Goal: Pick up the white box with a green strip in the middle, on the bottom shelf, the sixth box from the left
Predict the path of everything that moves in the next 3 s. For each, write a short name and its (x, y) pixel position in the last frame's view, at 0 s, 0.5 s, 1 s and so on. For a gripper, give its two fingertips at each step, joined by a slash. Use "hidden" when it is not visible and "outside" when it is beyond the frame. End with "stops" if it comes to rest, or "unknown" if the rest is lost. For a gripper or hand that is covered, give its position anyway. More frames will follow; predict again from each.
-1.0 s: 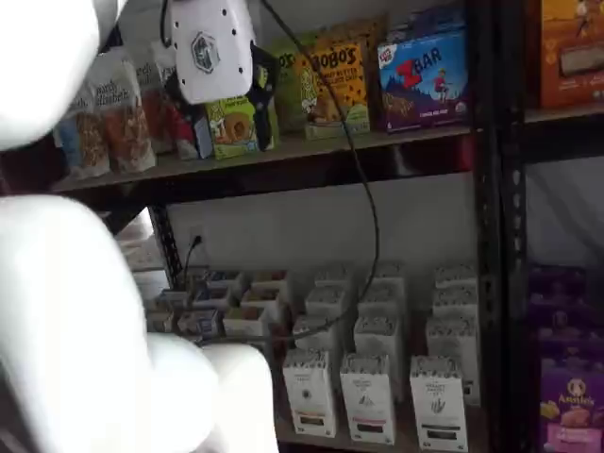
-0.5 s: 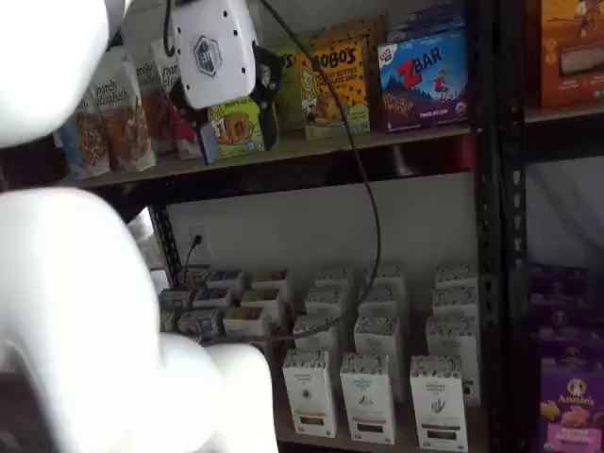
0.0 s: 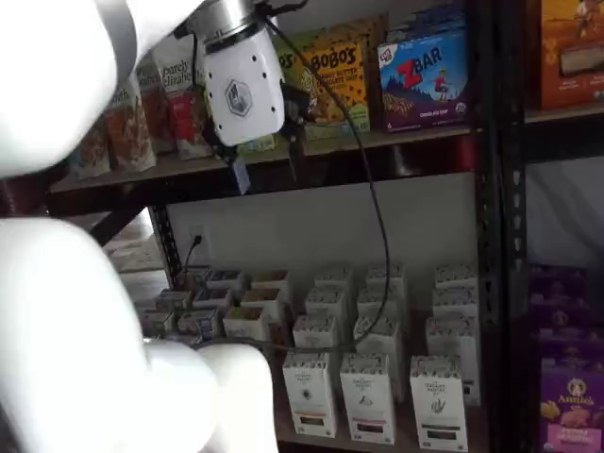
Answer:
gripper: (246, 187)/(298, 173) (274, 234)/(322, 223) (290, 269)/(337, 260) (307, 301)/(352, 294) (321, 331)/(364, 324) (331, 356)/(371, 348) (342, 365)/(381, 359)

